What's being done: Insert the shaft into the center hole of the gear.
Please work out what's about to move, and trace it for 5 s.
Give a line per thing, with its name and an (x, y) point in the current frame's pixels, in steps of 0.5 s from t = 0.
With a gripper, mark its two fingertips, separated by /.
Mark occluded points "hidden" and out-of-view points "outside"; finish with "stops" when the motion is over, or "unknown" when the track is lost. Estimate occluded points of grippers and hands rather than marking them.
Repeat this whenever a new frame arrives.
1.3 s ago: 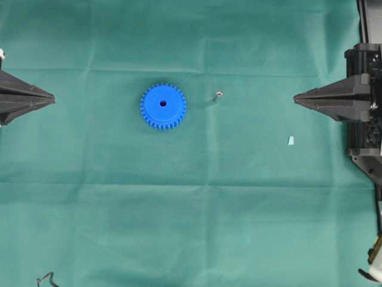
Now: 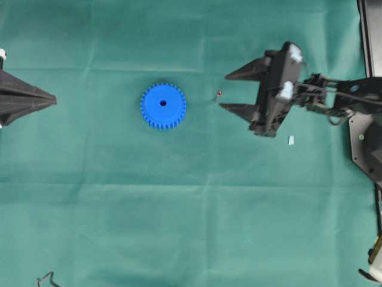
small metal shaft: (218, 97) (218, 97) (218, 96) (212, 92) (182, 93) (165, 94) (161, 97) (161, 98) (162, 100) stops
robot's right gripper: (218, 105)/(226, 76) (211, 104)/(221, 79) (215, 95)/(217, 89) (212, 91)/(213, 85) (181, 94)/(182, 87) (158, 94)/(159, 88) (159, 100)/(161, 94) (159, 98)/(160, 92) (159, 100)/(161, 94) (160, 101)/(162, 95) (159, 104)/(161, 98)

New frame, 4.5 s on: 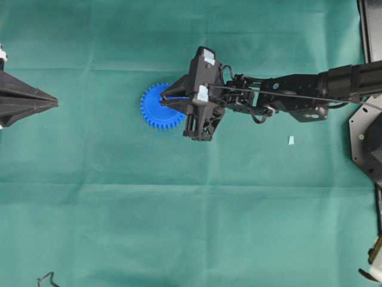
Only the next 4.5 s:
robot's right gripper: (160, 101)/(162, 95) (159, 104)/(161, 98) (154, 115)/(163, 84) (180, 100)/(189, 63) (236, 98)/(243, 59) (244, 99)/(251, 60) stops

